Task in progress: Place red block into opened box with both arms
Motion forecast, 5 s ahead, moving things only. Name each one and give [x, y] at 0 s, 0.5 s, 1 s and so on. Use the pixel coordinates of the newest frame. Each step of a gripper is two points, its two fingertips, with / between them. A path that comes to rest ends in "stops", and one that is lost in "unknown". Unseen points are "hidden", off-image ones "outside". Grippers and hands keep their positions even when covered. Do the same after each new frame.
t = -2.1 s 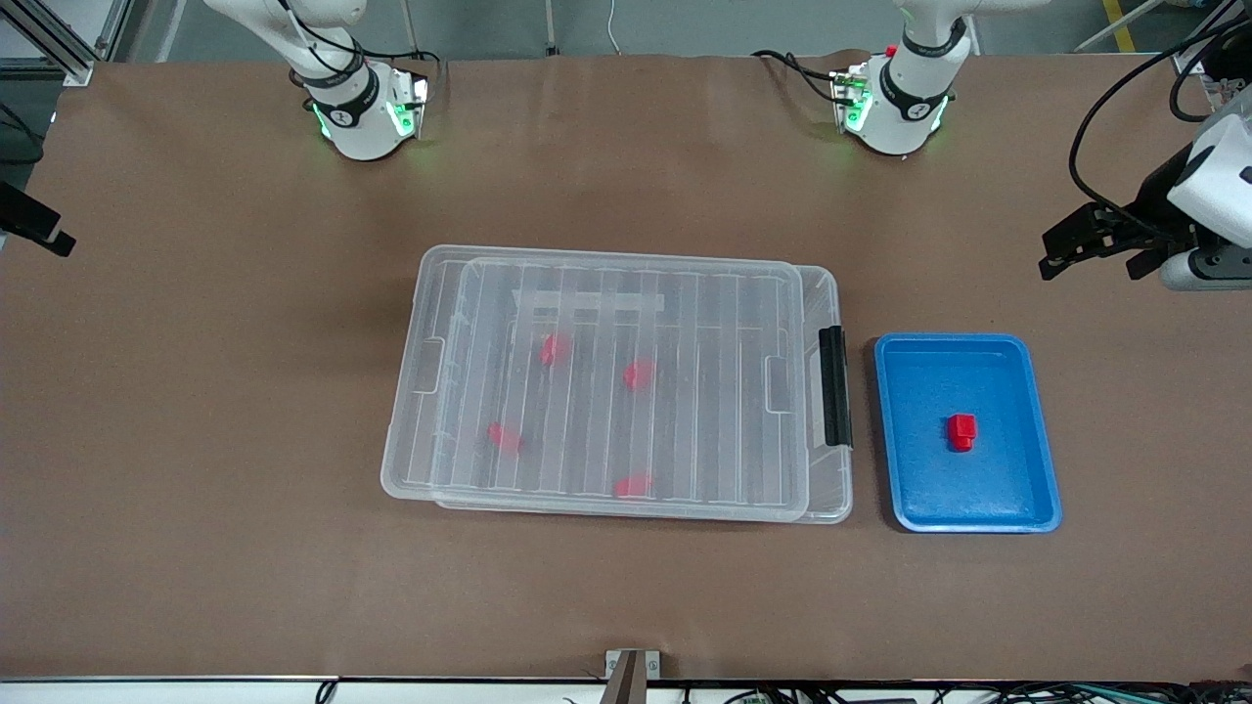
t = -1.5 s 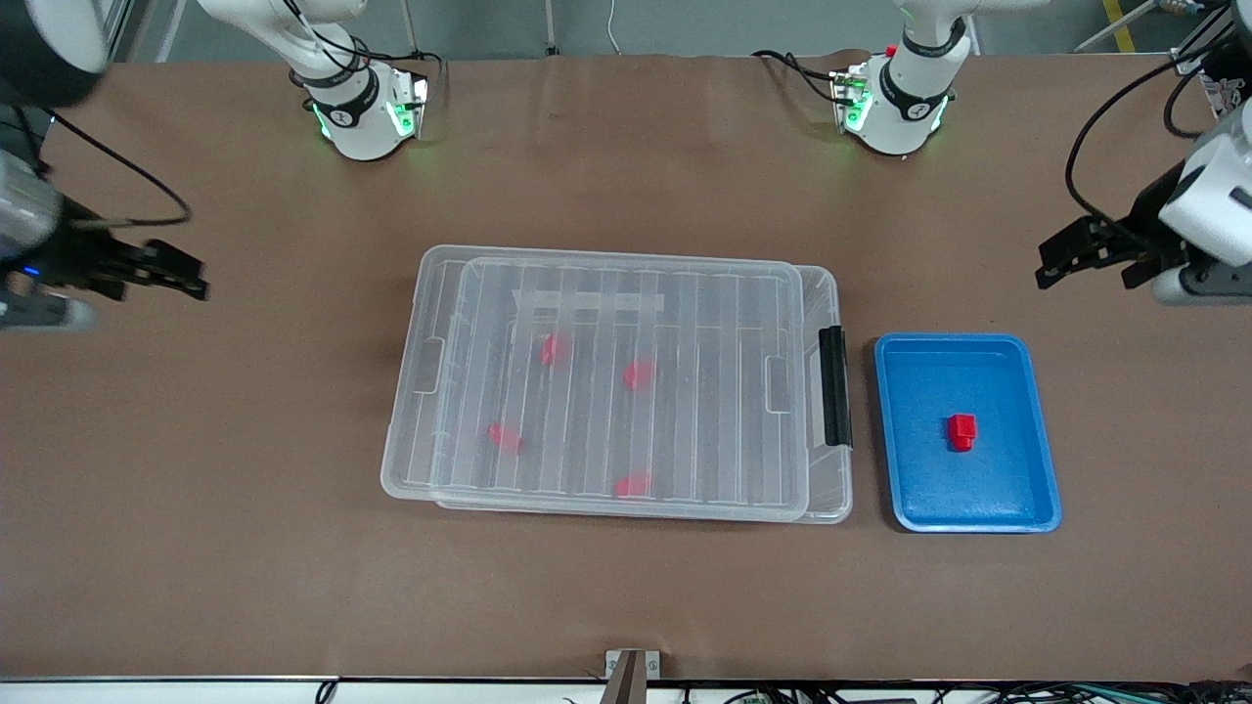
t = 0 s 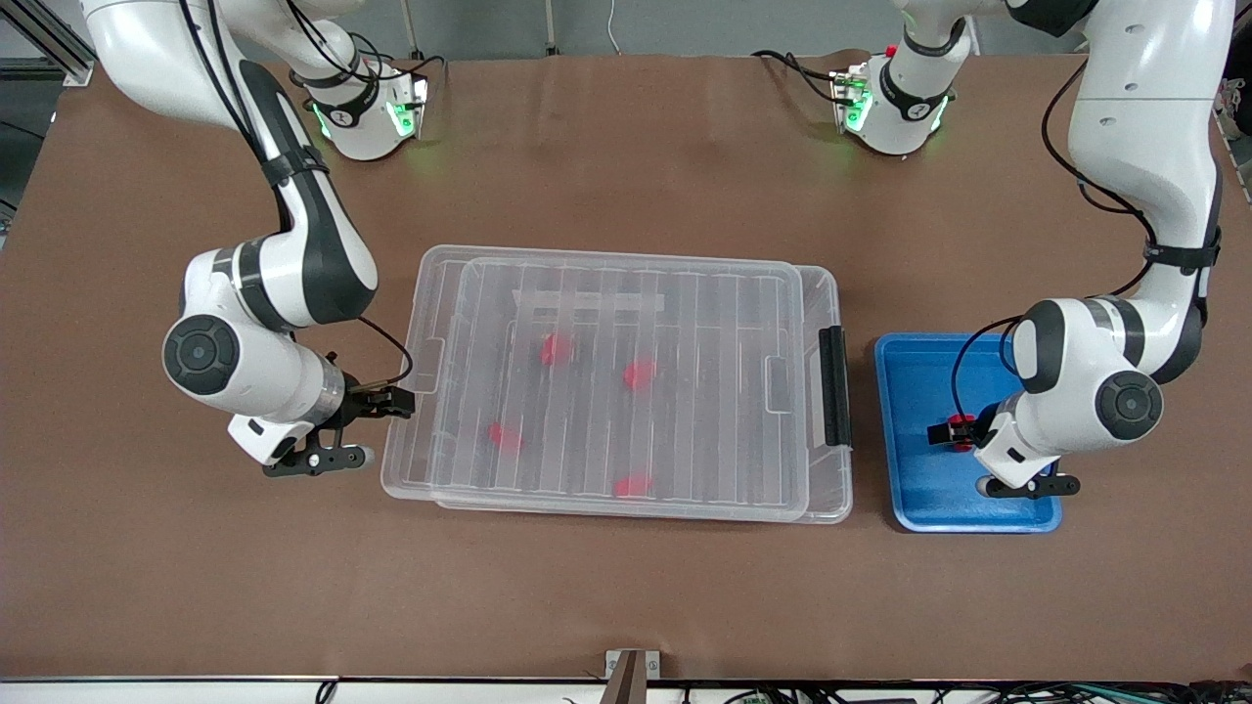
clear plastic box lid: [603, 381] [560, 383] [516, 382] [495, 381] stops
red block: [961, 432] [961, 432] [961, 432] [936, 424] [888, 409] [841, 394] hidden hidden hidden hidden [743, 411]
robot's left gripper: [935, 439]/[988, 436] [928, 433]/[978, 431] [936, 423]/[975, 422] [957, 431]/[977, 430] [963, 415]/[986, 417] [834, 383]/[856, 386] [766, 378]/[786, 382] [739, 396]/[758, 398] [735, 399]/[754, 400] [728, 399]/[757, 401] [725, 399]/[777, 404]
robot's right gripper: [346, 419]/[405, 412] [313, 426]/[373, 418] [241, 437]/[301, 424] [187, 428]/[254, 420] outside/[28, 308] outside/[32, 296] outside/[63, 301] [2, 291]/[80, 302] stops

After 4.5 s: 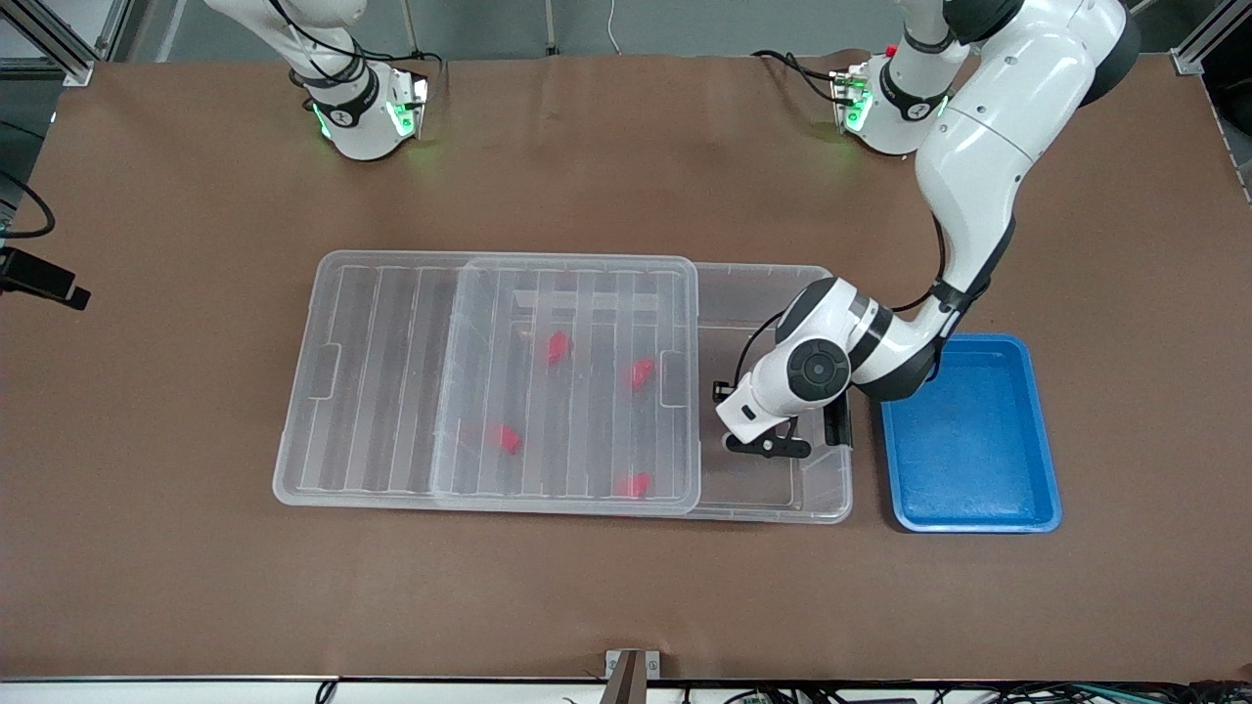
clear plastic box lid: [495, 381] [495, 381] [495, 381] [495, 381] [495, 381] [511, 382] [535, 383] [591, 382] [607, 381] stops
robot's left gripper: [726, 399]/[758, 402] [728, 397]/[780, 402] [771, 389]/[833, 392] [897, 381]/[969, 384] [1038, 321]/[1123, 323] [1059, 304]/[1138, 305] [1070, 287]/[1139, 282] [1082, 282]/[1160, 279] [1077, 280]/[1157, 279] [1071, 271]/[1151, 270] [1060, 269]/[1140, 268]
robot's right gripper: [6, 291]/[84, 302] [5, 291]/[83, 302] [36, 310]/[107, 308] [188, 386]/[197, 384] [252, 403]/[253, 402] [282, 399]/[282, 399] [326, 397]/[326, 396] [385, 388]/[386, 388] [397, 388]/[398, 388] [400, 388]/[401, 388] [270, 393]/[298, 388]

